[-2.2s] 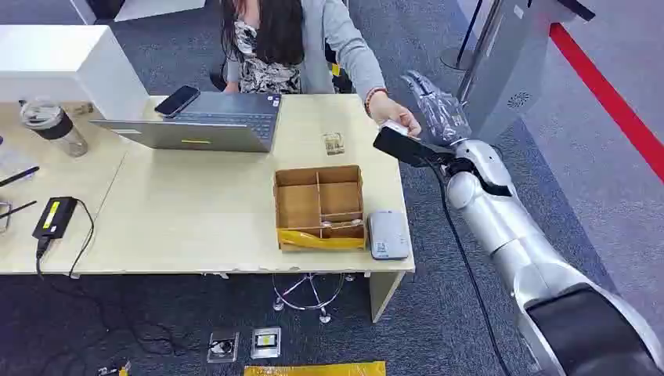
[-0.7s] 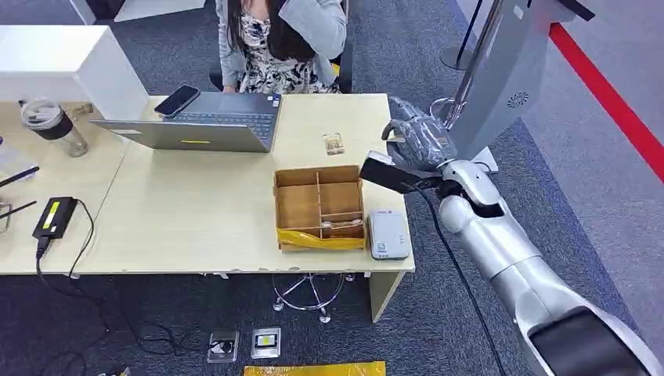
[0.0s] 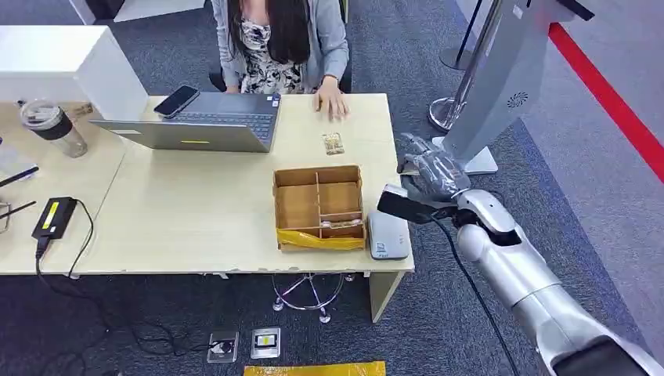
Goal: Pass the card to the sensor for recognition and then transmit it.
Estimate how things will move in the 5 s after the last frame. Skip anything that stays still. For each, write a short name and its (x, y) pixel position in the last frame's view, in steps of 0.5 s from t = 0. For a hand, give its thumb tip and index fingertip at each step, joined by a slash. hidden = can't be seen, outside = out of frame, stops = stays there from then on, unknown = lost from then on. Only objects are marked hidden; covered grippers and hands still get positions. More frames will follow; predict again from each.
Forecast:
gold patterned card: (410, 172) (399, 207) (397, 216) (398, 224) (405, 236) (409, 246) (417, 238) (420, 191) (400, 124) (360, 117) (328, 113)
five-fingered robot hand: (404, 177)/(399, 170) (393, 213)/(388, 207) (390, 221)/(385, 215) (391, 228)/(386, 223) (395, 242)/(393, 236) (402, 253)/(399, 246) (411, 246)/(410, 237) (417, 197)/(416, 187) (398, 129)/(394, 120) (358, 122)/(353, 114) (340, 143)/(329, 98)
human hand on the right: (316, 110)/(331, 120) (313, 112)/(326, 123) (313, 112)/(326, 123) (313, 112)/(326, 123) (313, 112)/(326, 123) (313, 112)/(326, 123) (313, 112)/(325, 123) (337, 109)/(345, 122) (378, 110)/(381, 123) (351, 111)/(355, 119) (326, 109)/(331, 120)
human hand on the left: (234, 91)/(225, 95) (234, 91)/(225, 95) (234, 91)/(225, 95) (234, 91)/(225, 95) (234, 91)/(225, 95) (234, 91)/(225, 95) (234, 91)/(225, 95) (234, 91)/(224, 95) (223, 89)/(213, 92) (208, 86)/(199, 89) (206, 85)/(198, 89)

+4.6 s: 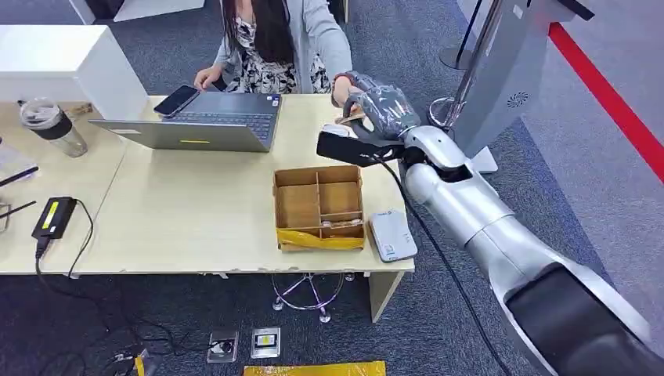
gold patterned card: (352, 117) (323, 112) (324, 130) (323, 132) (321, 133) (320, 131) (319, 130) (317, 128) (313, 127) (309, 126) (305, 124)
five-fingered robot hand: (350, 123)/(345, 114) (337, 149)/(325, 93) (335, 154)/(322, 98) (388, 161)/(376, 115) (458, 171)/(447, 115) (438, 192)/(431, 130) (418, 212)/(414, 146) (399, 227)/(398, 158) (382, 232)/(380, 166) (364, 238)/(362, 174) (356, 241)/(353, 180)
human hand on the right: (343, 110)/(349, 118) (322, 109)/(327, 120) (329, 91)/(336, 98) (315, 123)/(328, 134) (315, 123)/(325, 135) (318, 122)/(326, 133) (321, 121)/(328, 132) (321, 121)/(328, 131) (318, 122)/(327, 131) (315, 123)/(326, 131) (310, 119)/(327, 134)
human hand on the left: (205, 85)/(197, 88) (206, 85)/(198, 89) (219, 89)/(207, 92) (234, 91)/(225, 95) stops

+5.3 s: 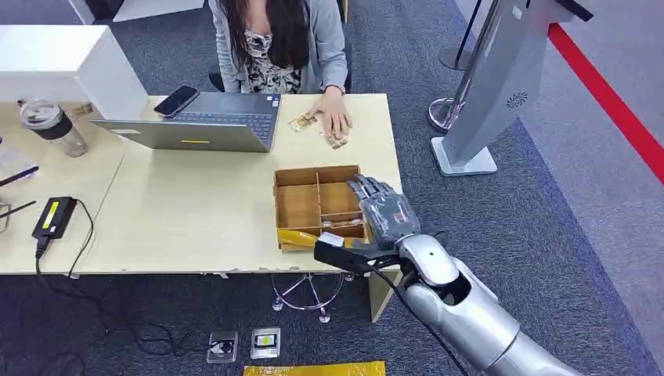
gold patterned card: (302, 123) (314, 129) (308, 125) (299, 118) (303, 118) (306, 118) (308, 118) (309, 118) (309, 118) (313, 122) (315, 123)
five-fingered robot hand: (353, 243)/(349, 183) (351, 246)/(347, 185) (347, 247)/(343, 187) (344, 245)/(342, 186) (344, 244)/(344, 186) (345, 243)/(345, 187) (345, 243)/(346, 187) (344, 244)/(344, 189) (342, 245)/(342, 190) (345, 233)/(345, 205) (346, 226)/(346, 212)

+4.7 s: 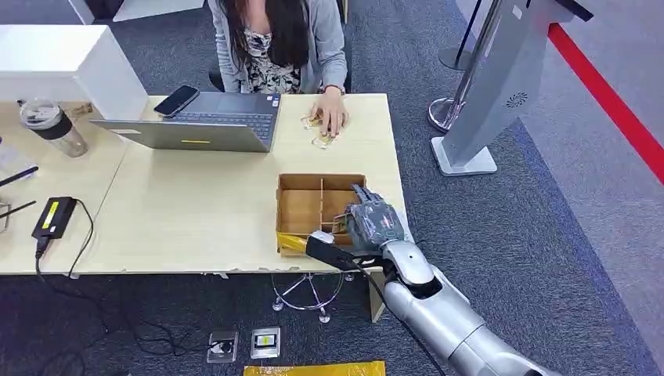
gold and brown card: (341, 224) (340, 222) (326, 194) (307, 150) (311, 122) (331, 113) (342, 113) (348, 117) (342, 130) (345, 139) (348, 138)
five-fingered robot hand: (347, 227)/(347, 213) (346, 225)/(346, 211) (332, 192)/(330, 179) (313, 143)/(309, 132) (316, 118)/(312, 106) (336, 111)/(333, 97) (349, 113)/(346, 91) (360, 118)/(355, 77) (378, 112)/(386, 65) (449, 93)/(482, 51) (555, 147)/(596, 121)
human hand on the right: (312, 118)/(323, 135) (313, 121)/(329, 132) (315, 122)/(332, 131) outside outside (314, 102)/(321, 114) (330, 110)/(336, 119) (340, 115)/(351, 121) (330, 120)/(347, 129) (315, 122)/(333, 137) (314, 117)/(338, 134)

